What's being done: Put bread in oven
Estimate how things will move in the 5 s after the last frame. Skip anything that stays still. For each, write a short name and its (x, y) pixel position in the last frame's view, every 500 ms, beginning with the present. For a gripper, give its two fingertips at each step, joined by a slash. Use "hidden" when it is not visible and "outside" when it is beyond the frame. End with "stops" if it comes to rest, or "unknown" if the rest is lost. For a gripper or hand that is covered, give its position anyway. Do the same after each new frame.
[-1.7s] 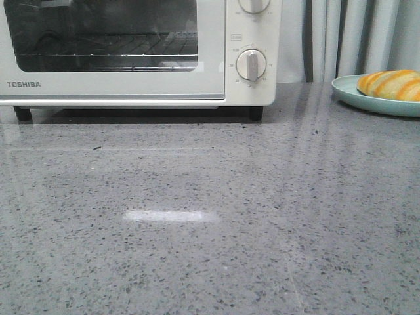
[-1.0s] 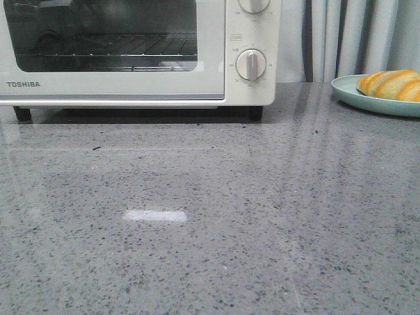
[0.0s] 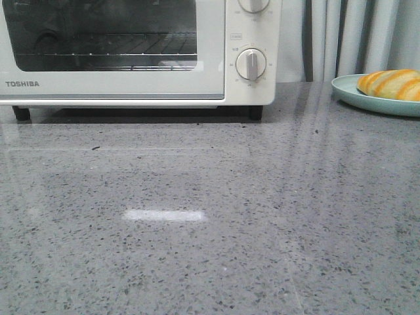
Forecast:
oven door with glass window: (112, 49) (111, 49) (111, 49) (110, 49) (110, 50) (110, 91) (110, 126) stops
right gripper: outside outside outside outside outside outside outside outside (405, 49)/(419, 38) (398, 89)/(416, 80) (409, 100)/(417, 90)

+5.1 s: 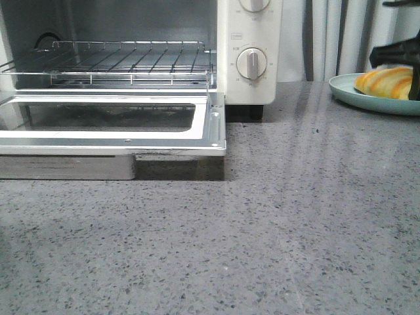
golden croissant bread: (392, 84) hidden hidden (111, 33) (111, 44) stops
right gripper: (413, 100)/(417, 89) outside outside (151, 51)/(161, 46) (136, 24)/(207, 16) outside outside outside outside outside outside

